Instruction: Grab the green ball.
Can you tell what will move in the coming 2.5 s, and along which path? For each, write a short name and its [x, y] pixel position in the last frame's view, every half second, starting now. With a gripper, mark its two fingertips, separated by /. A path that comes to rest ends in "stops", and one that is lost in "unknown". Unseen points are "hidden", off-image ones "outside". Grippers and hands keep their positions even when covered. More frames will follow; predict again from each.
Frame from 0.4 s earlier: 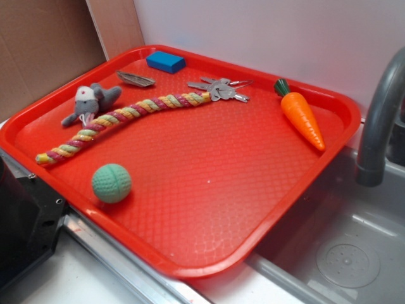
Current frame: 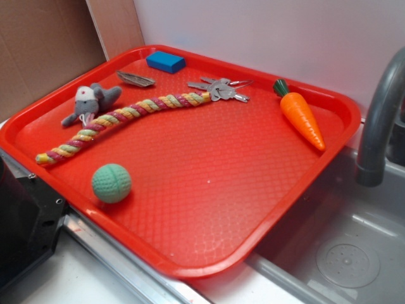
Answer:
green ball: [111, 183] [111, 183] [119, 186] [123, 176] [82, 125] [23, 51]
robot's right gripper: outside [75, 87]/[104, 105] [113, 168]/[140, 189] [148, 180]/[172, 202] [109, 124]/[123, 139] [26, 31]/[41, 38]

